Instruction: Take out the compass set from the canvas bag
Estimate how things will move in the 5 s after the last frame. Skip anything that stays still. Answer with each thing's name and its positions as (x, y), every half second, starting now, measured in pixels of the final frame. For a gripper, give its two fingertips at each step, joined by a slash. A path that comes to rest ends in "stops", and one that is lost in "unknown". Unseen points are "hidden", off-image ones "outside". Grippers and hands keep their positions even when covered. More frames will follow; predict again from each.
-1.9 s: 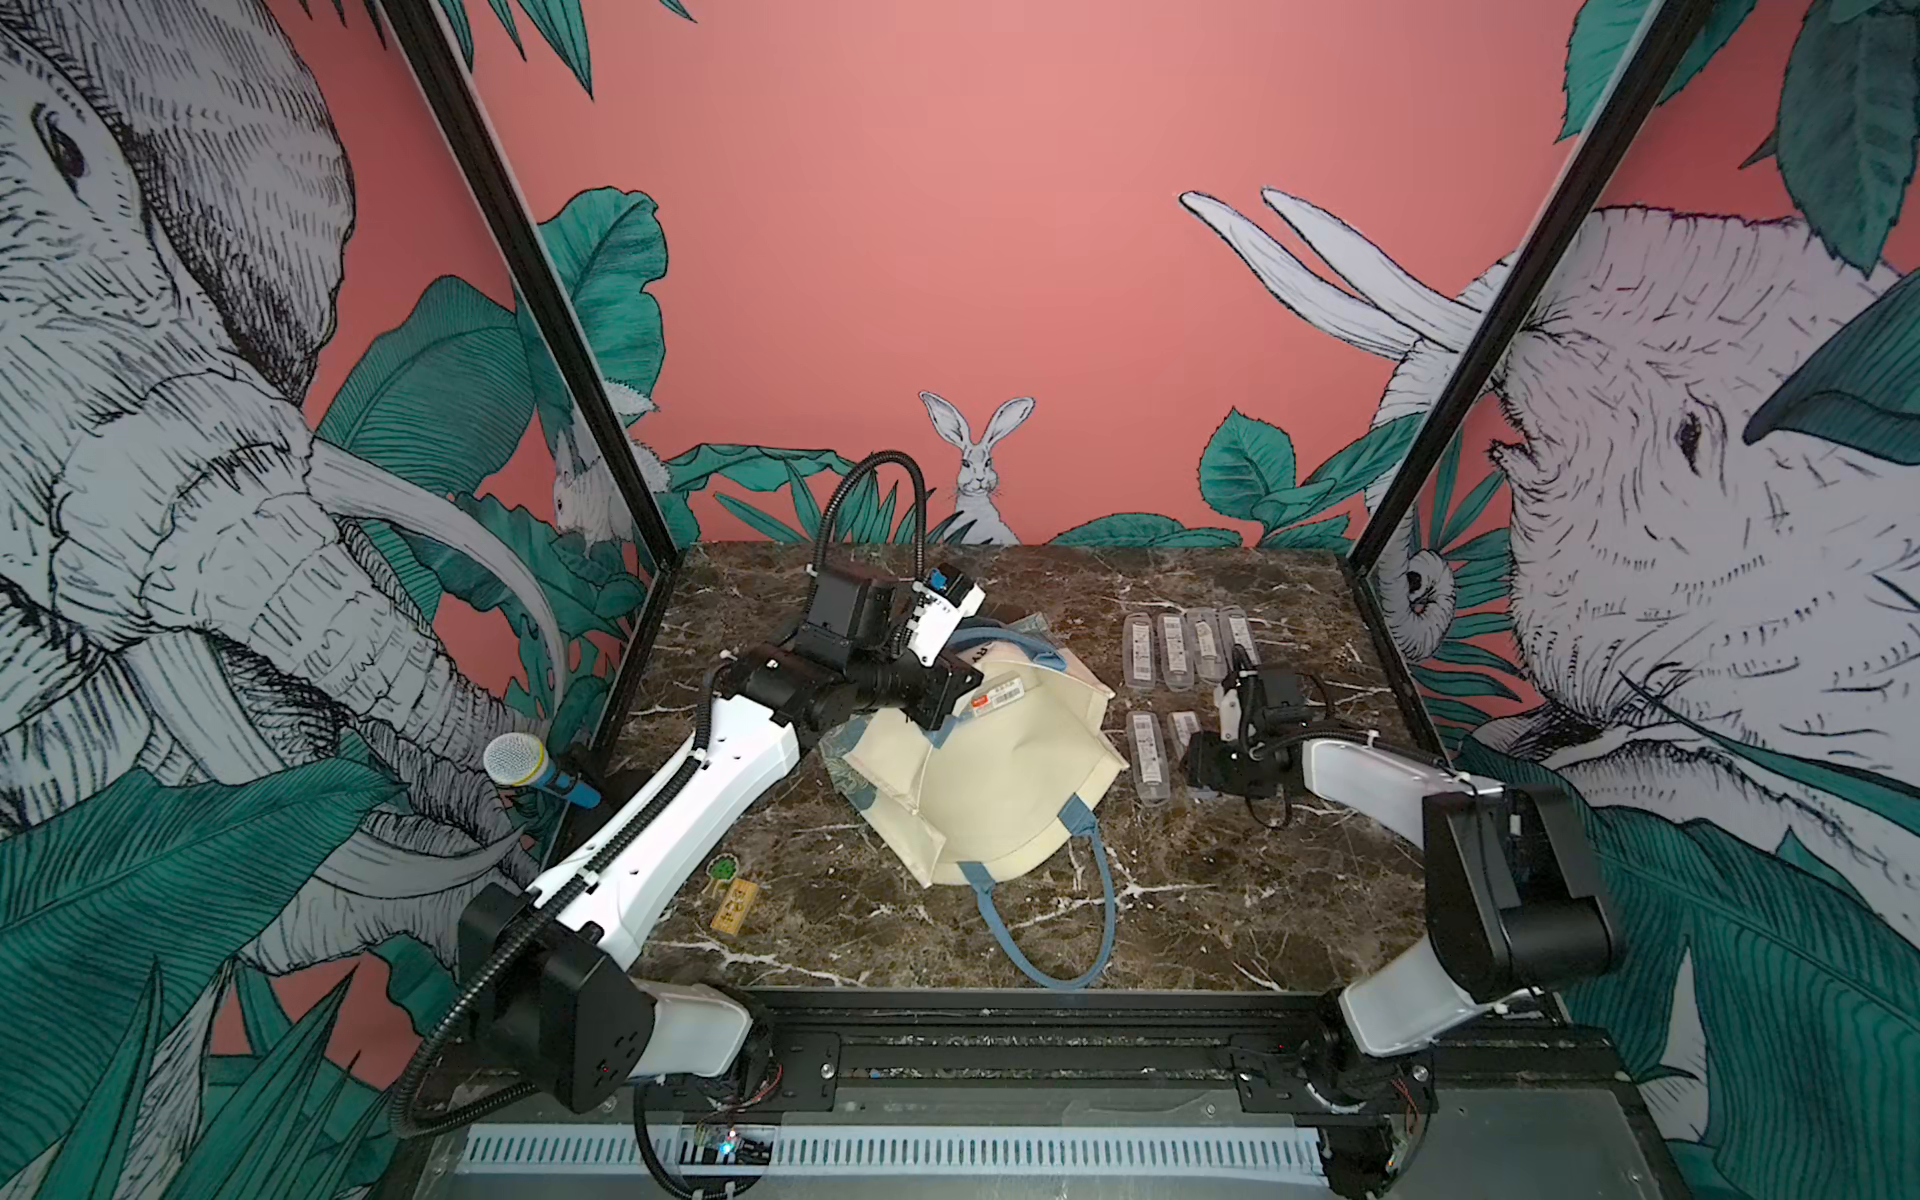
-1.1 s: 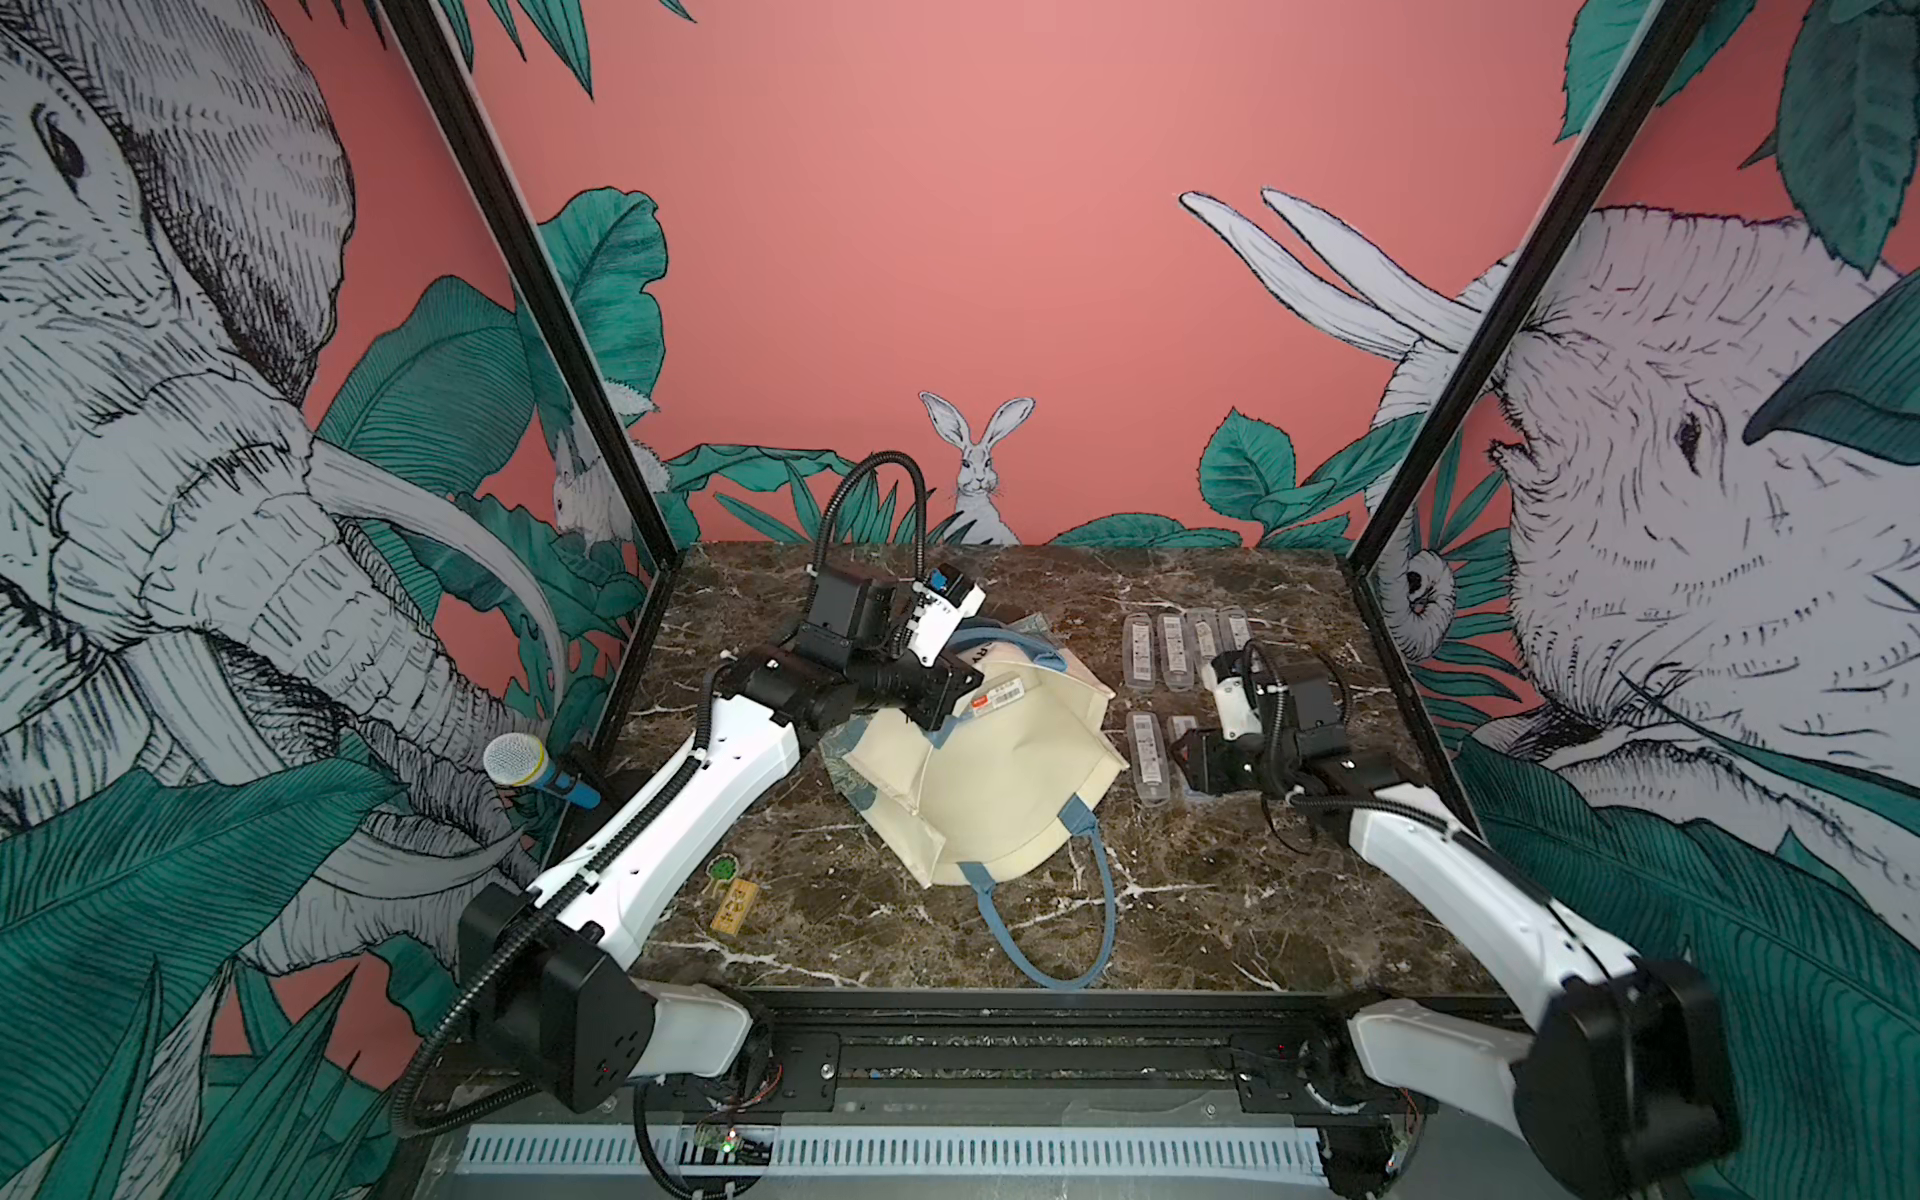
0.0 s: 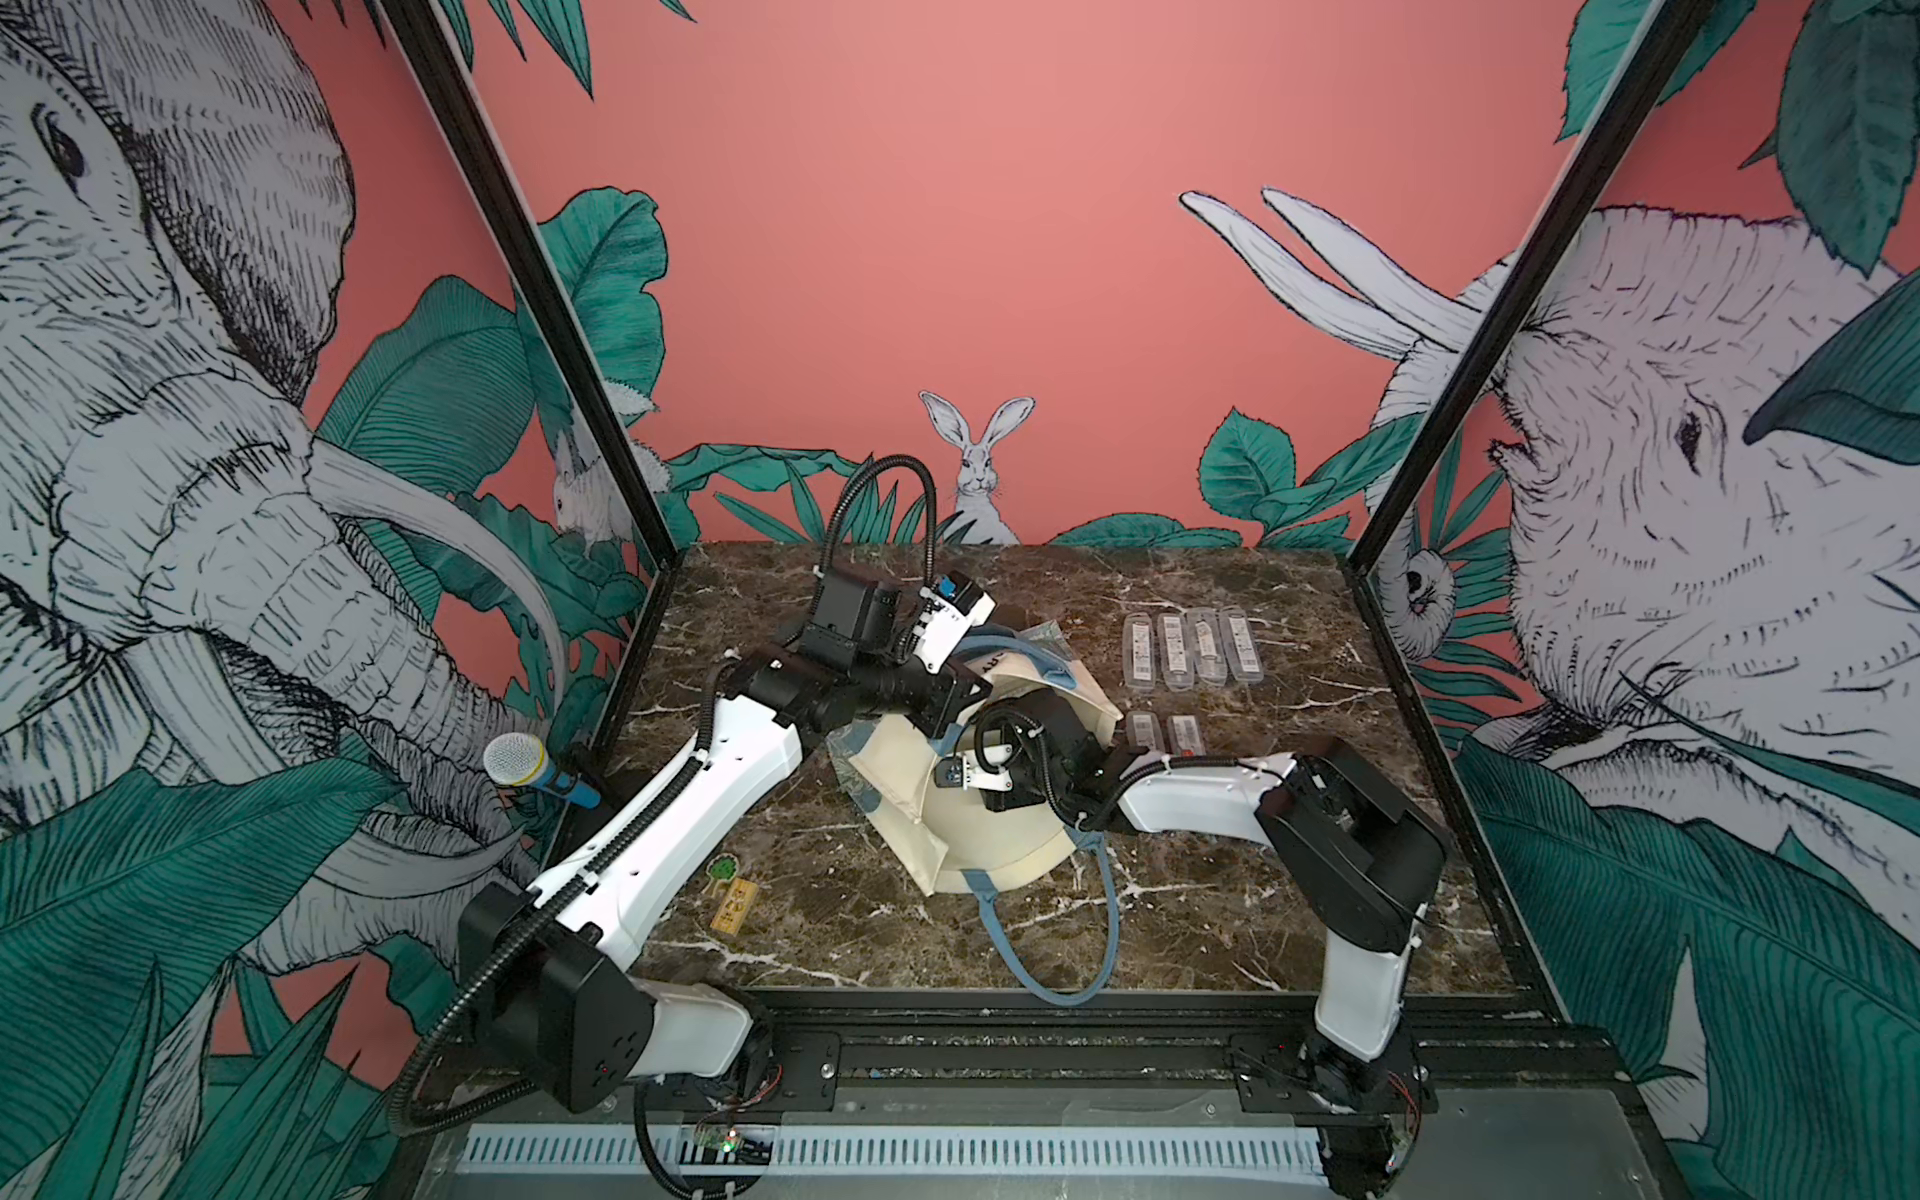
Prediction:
clear blue-grey compass case: hidden hidden hidden hidden hidden (1003, 746) (1025, 746) (1151, 743) (1235, 749) stops
right gripper: (963, 741)/(960, 768) (972, 741)/(985, 766) (972, 769)/(995, 784) (974, 781)/(995, 794) (988, 772)/(1004, 790) (1004, 764)/(1009, 785) (1026, 767)/(1022, 786) (1147, 753)/(1143, 773) (1228, 746)/(1225, 767) stops

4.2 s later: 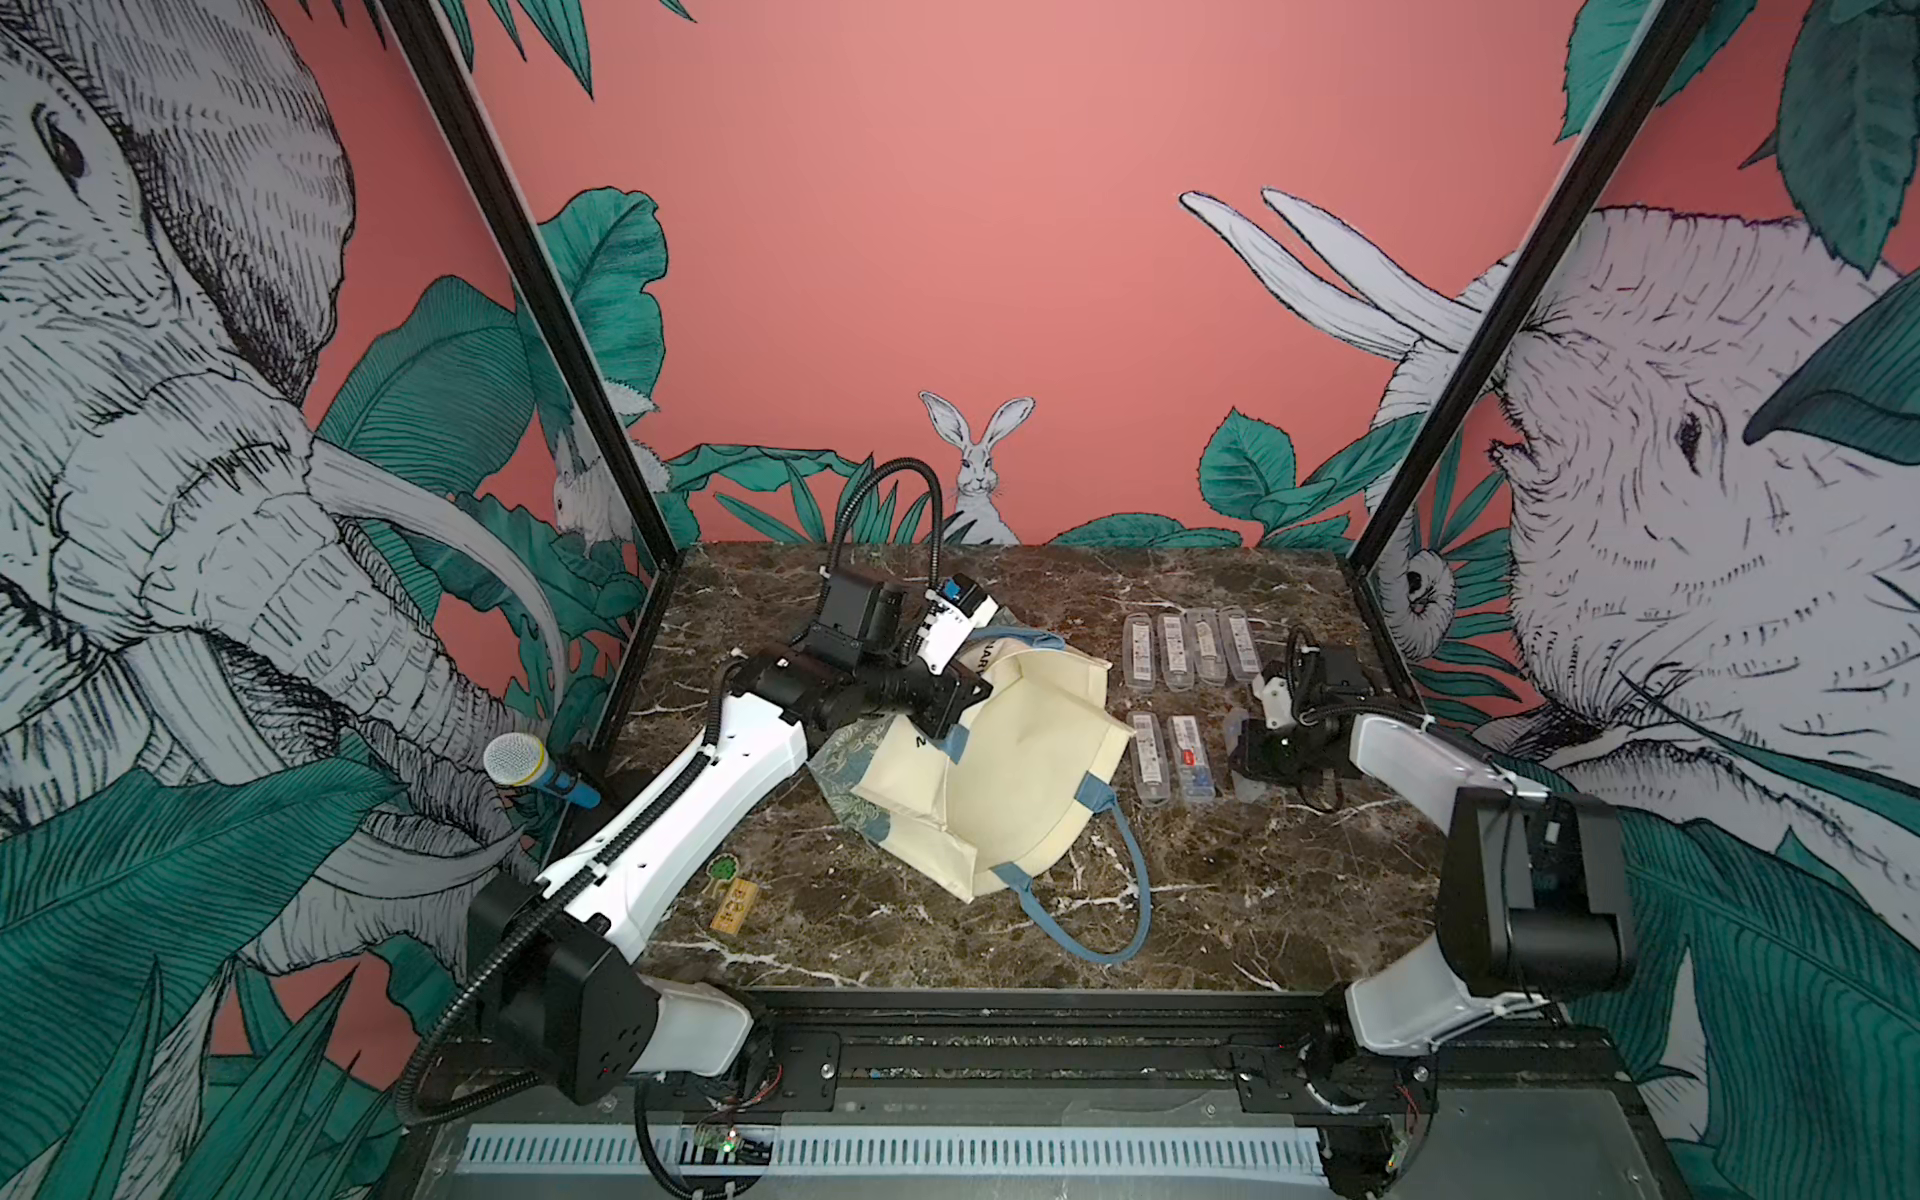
left gripper: (969, 711)/(957, 726) (969, 711)/(957, 726) (969, 711)/(957, 726) (969, 711)/(957, 726) (969, 711)/(957, 726) (969, 711)/(956, 726) (967, 713)/(953, 728) (962, 715)/(947, 730) (953, 719)/(938, 734) (950, 739)/(934, 754) (949, 764)/(931, 779)
right gripper: (1236, 750)/(1233, 771) (1232, 745)/(1228, 766) (1228, 739)/(1222, 760) (1224, 730)/(1219, 753) (1221, 719)/(1217, 744) (1214, 710)/(1212, 738) (1192, 707)/(1195, 740) (1156, 705)/(1159, 736) (1098, 705)/(1093, 725) (1079, 698)/(1080, 717) (1069, 688)/(1080, 708)

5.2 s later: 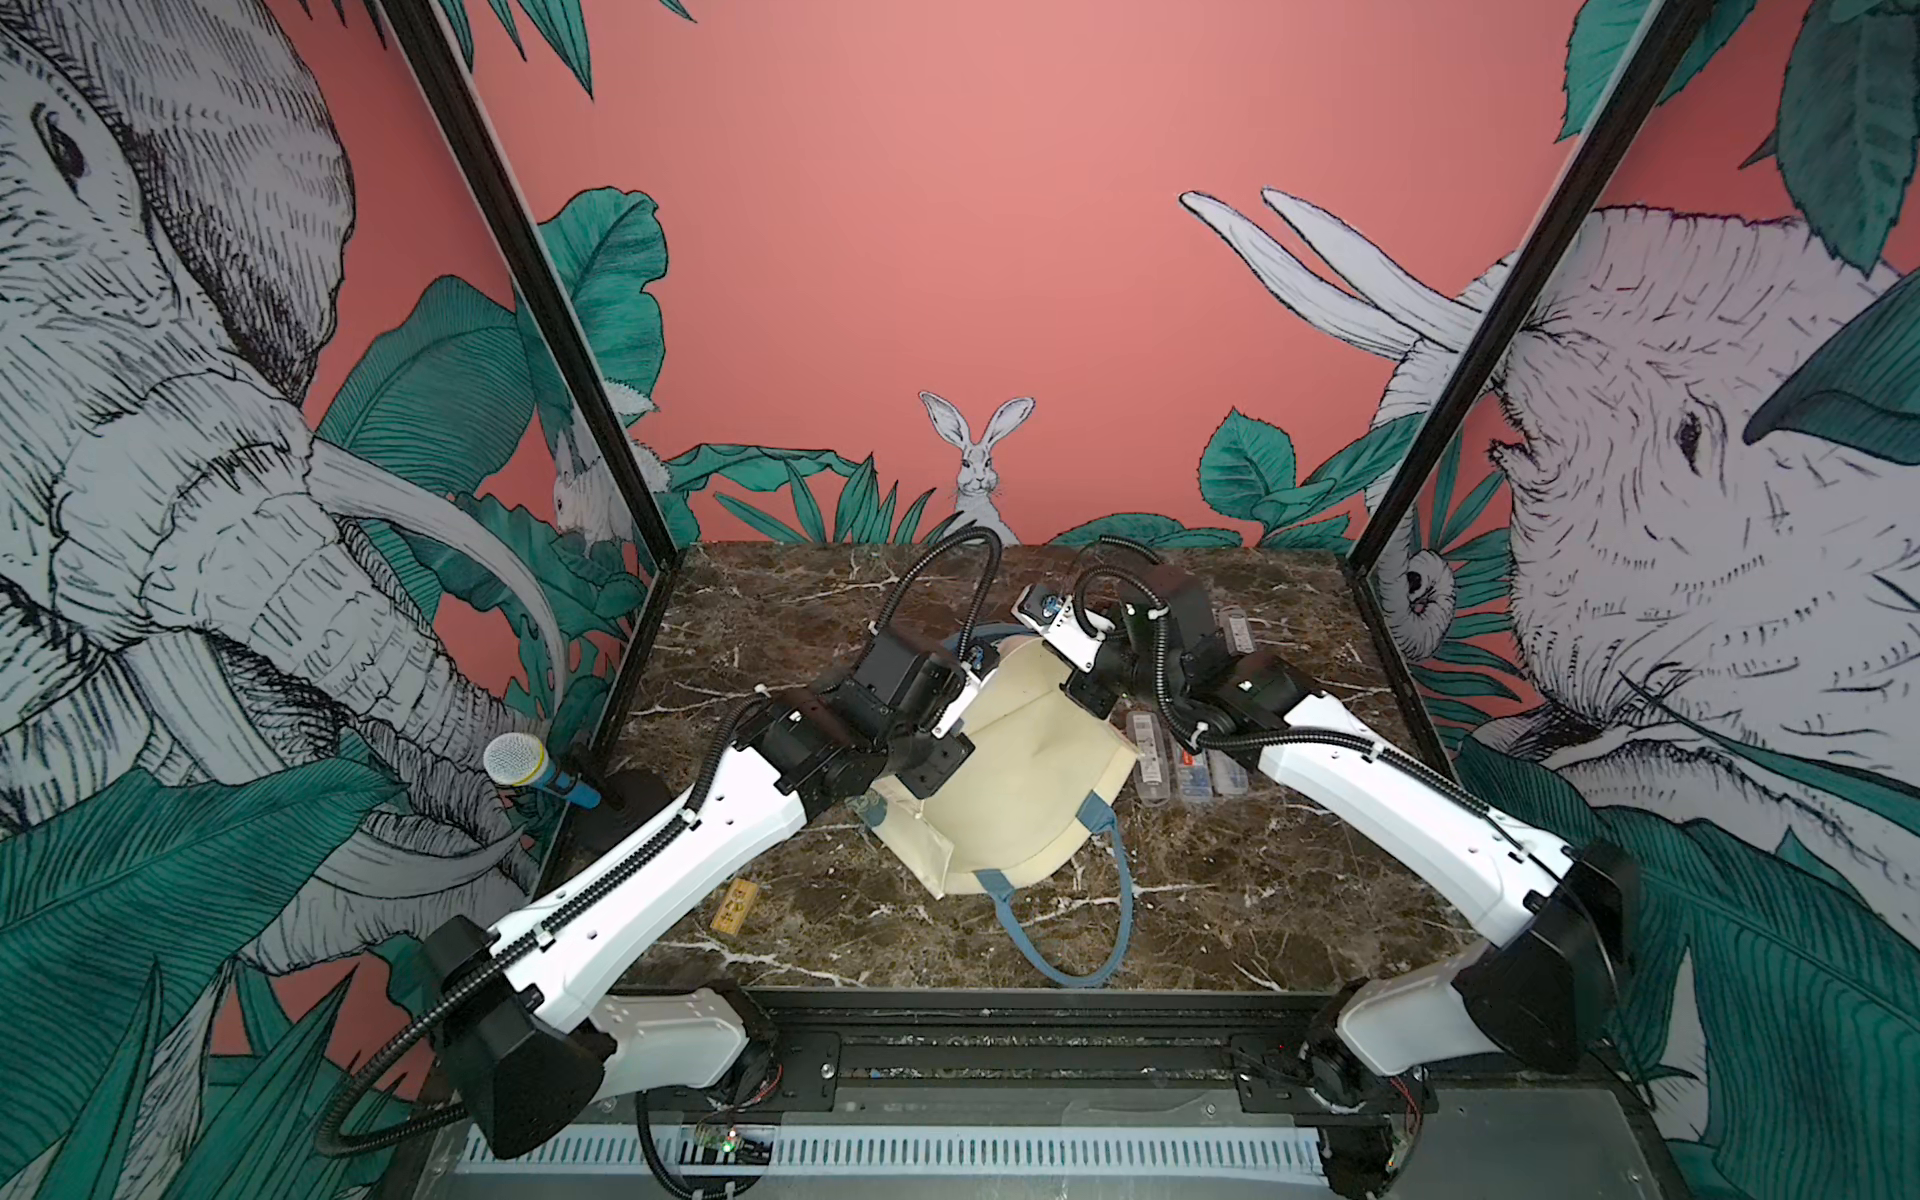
cream canvas bag with blue handles: (996, 771) (1001, 769) (1008, 807) (1008, 813) (1011, 816) (1004, 812) (997, 807) (1001, 802) stops
right gripper: (1065, 684)/(1080, 705) (1068, 697)/(1085, 718) (1035, 741)/(1032, 786) (957, 813)/(966, 852) (933, 792)/(942, 825) (925, 785)/(931, 813) (924, 783)/(935, 805) (934, 788)/(954, 809) (960, 794)/(979, 817) (985, 794)/(991, 815) (1049, 778)/(1043, 798)

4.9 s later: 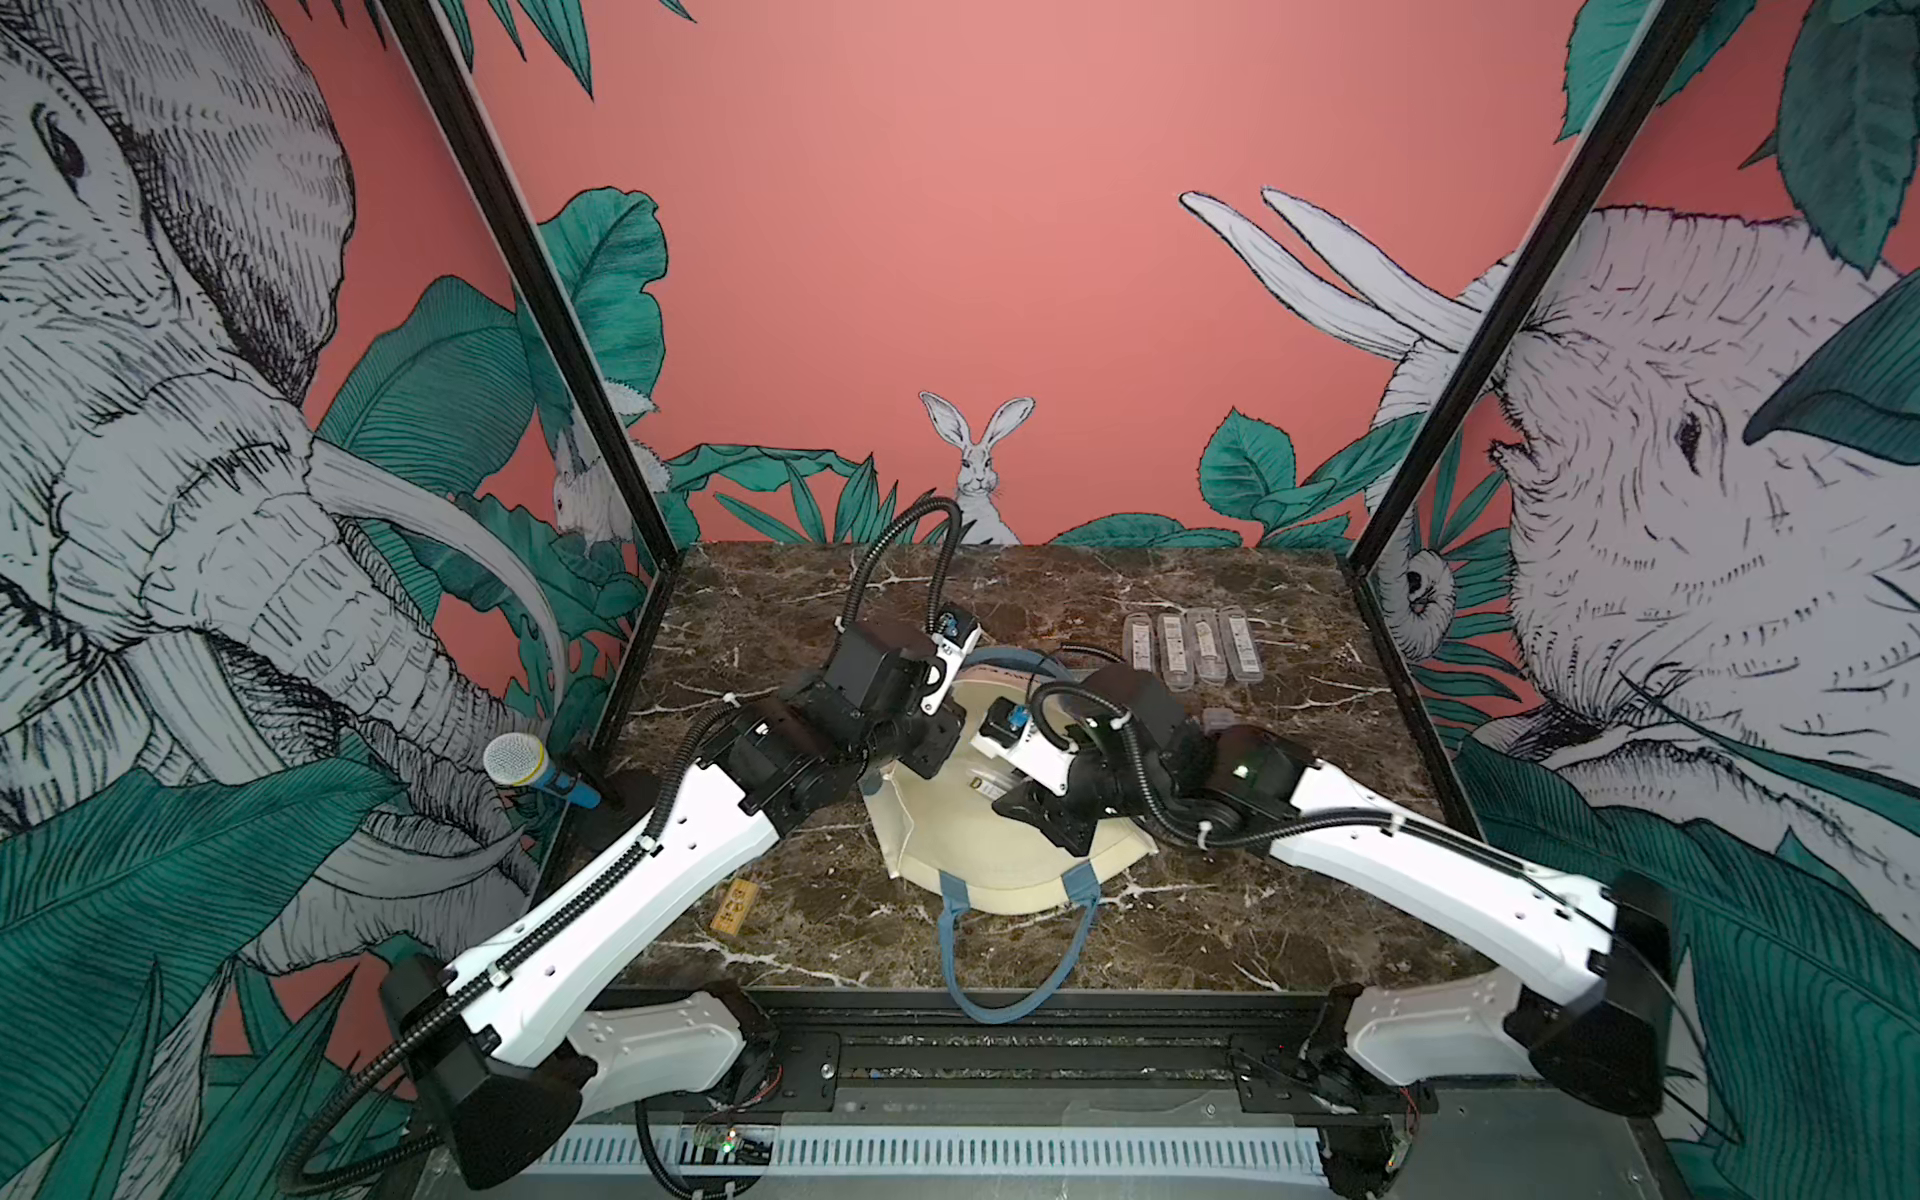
cream canvas bag with blue handles: (1008, 792) (1014, 792) (1020, 798) (1022, 798) (1023, 798) (1017, 790) (1014, 782) (1009, 776) (1003, 751) (1007, 698) (1001, 687)
slim clear compass case: (1002, 792) (1260, 747) (1281, 765) (1278, 757) (1273, 751) stops
left gripper: (945, 756)/(927, 774) (945, 756)/(927, 774) (948, 759)/(930, 777) (948, 759)/(930, 777) (948, 759)/(930, 777) (942, 749)/(926, 763) (943, 731)/(929, 743) (949, 716)/(938, 730) (958, 706)/(948, 724) (977, 668)/(963, 683) (967, 629)/(952, 644)
right gripper: (1002, 792)/(993, 810) (1236, 720)/(1245, 750) (1269, 747)/(1293, 771) (1256, 737)/(1288, 756) (1249, 728)/(1287, 746) (1250, 724)/(1269, 752) (1208, 782)/(1220, 815) (1110, 806)/(1131, 836) (1098, 765)/(1106, 786) (1095, 708)/(1102, 723) (1093, 686)/(1099, 701)

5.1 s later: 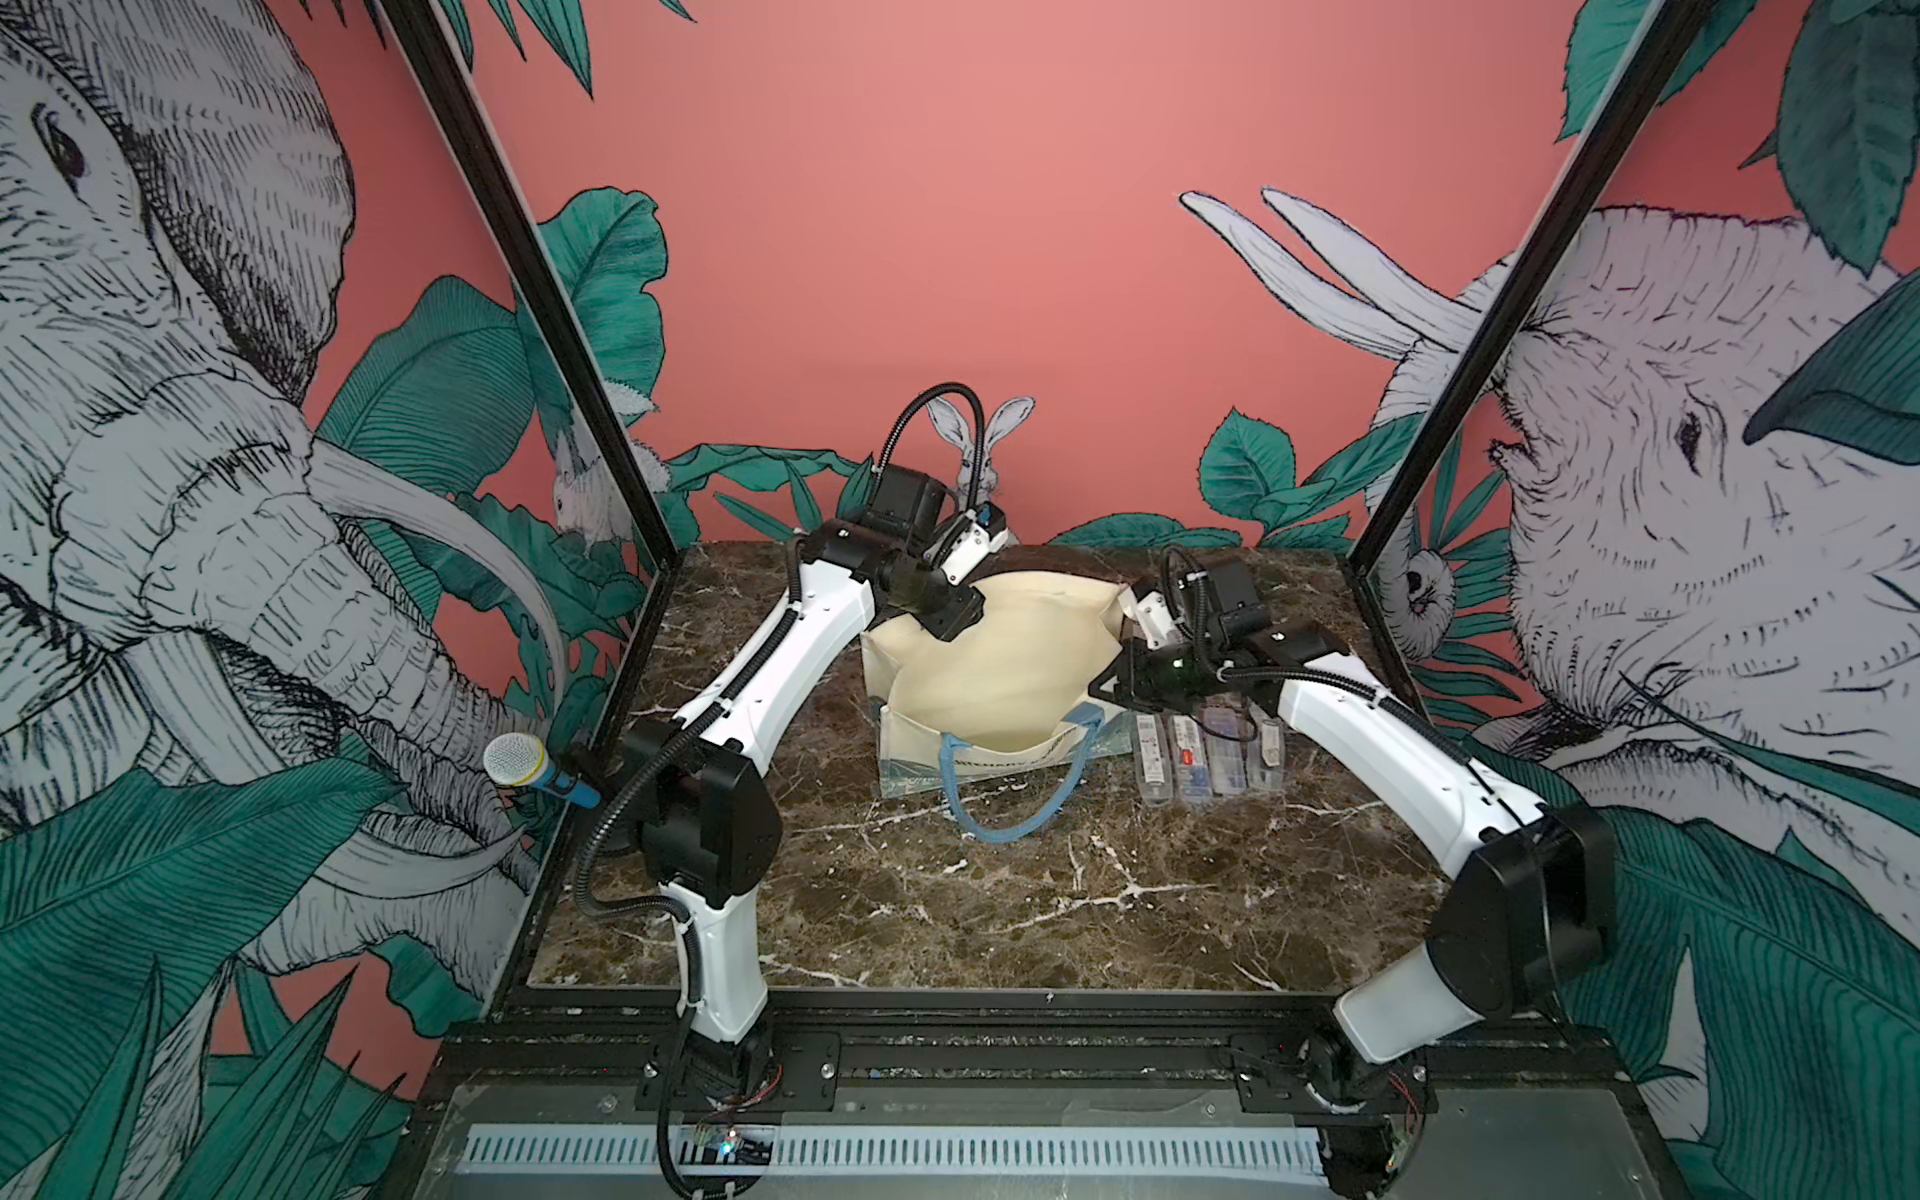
cream canvas bag with blue handles: (999, 687) (972, 684) (931, 681) (921, 678) (921, 678) (938, 670) (973, 657) stops
left gripper: (963, 621)/(948, 636) (933, 624)/(918, 639) (891, 627)/(879, 640) (894, 631)/(882, 646) (894, 634)/(882, 649) (907, 636)/(897, 653) (934, 639)/(928, 660) (938, 630)/(934, 664) (902, 657)/(894, 707) (845, 730)/(831, 773) (833, 739)/(821, 777)
right gripper: (1092, 684)/(1098, 699) (1079, 644)/(1087, 658) (1115, 609)/(1118, 638) (1029, 683)/(1032, 710) (999, 675)/(1001, 700) (989, 647)/(988, 670) (1021, 602)/(1018, 623) (1032, 584)/(1033, 614) (1104, 634)/(1112, 674) (1194, 743)/(1206, 776) (1207, 755)/(1217, 788)

